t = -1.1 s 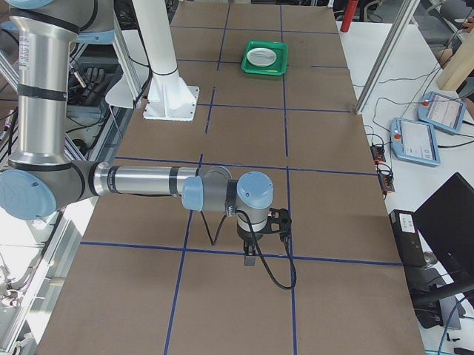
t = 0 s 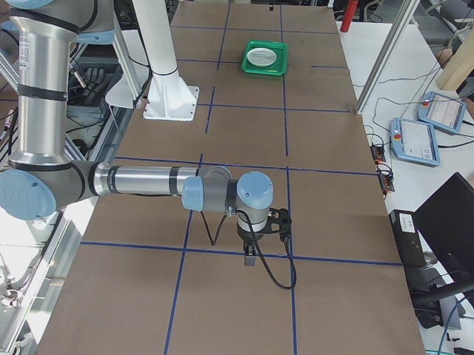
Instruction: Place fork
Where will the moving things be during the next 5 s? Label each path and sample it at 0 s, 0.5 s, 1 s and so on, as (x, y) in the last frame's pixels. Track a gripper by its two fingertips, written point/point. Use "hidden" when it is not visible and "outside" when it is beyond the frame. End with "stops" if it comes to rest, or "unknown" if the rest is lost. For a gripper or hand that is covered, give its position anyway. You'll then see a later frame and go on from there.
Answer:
pale green plastic fork: (261, 56) (261, 56) (261, 56) (261, 56) (261, 56) (261, 56) (261, 56) (262, 54) (263, 49) (264, 44) (268, 36)
right gripper: (271, 10)/(271, 8) (269, 26)/(269, 24) (266, 42)/(266, 40) (264, 55)/(264, 52) (263, 57)/(263, 54) (262, 58)/(262, 55) (262, 57)/(262, 55) (262, 56)/(262, 54) (263, 51)/(263, 49) (264, 46)/(264, 44) (268, 37)/(268, 36)

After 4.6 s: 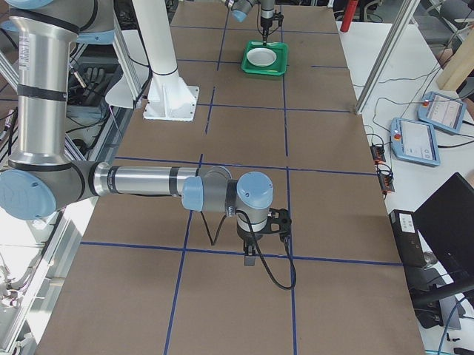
pale green plastic fork: (264, 44) (268, 35) (273, 25) (276, 18) hidden hidden hidden hidden hidden hidden hidden
right gripper: (264, 45)/(264, 44) (269, 36)/(269, 34) (274, 26)/(274, 25) (277, 19)/(277, 18) outside outside outside outside outside outside outside

